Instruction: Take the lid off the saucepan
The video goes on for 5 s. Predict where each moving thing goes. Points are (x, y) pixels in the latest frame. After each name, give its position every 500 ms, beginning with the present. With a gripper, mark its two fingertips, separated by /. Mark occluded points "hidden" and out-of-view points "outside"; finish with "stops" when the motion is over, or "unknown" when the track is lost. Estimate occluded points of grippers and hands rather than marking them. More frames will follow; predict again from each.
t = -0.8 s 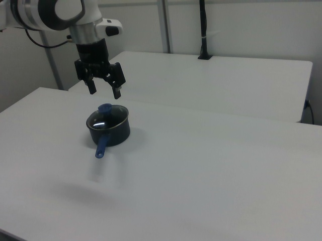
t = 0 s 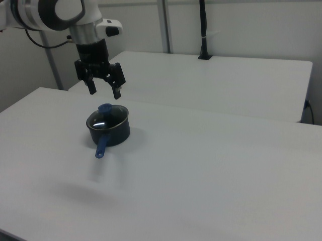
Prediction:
gripper: (118, 98)/(96, 94) (118, 98)/(96, 94) (119, 98)/(95, 94) (119, 98)/(95, 95) (119, 98)/(95, 95) (120, 100)/(96, 97) (112, 93)/(94, 87) (100, 95)/(91, 83) (99, 109)/(93, 96) (101, 112)/(96, 98) (99, 109)/(94, 96)

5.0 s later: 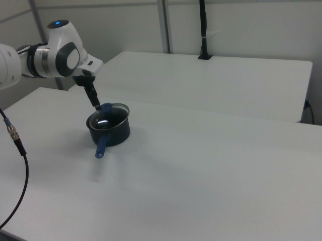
glass lid with blue knob: (109, 115) (110, 115) (111, 115) (113, 115) (112, 114) (110, 112) (115, 122) (128, 150) (142, 178) (142, 181) (141, 184)
gripper: (99, 109)/(95, 96) (104, 116)/(100, 104) (109, 119)/(105, 106) (111, 116)/(110, 110) (112, 113)/(111, 112) (112, 104)/(112, 104) (118, 114)/(118, 114) (136, 140)/(136, 140) (149, 174)/(149, 174) (154, 186)/(154, 186) (164, 182)/(146, 180)

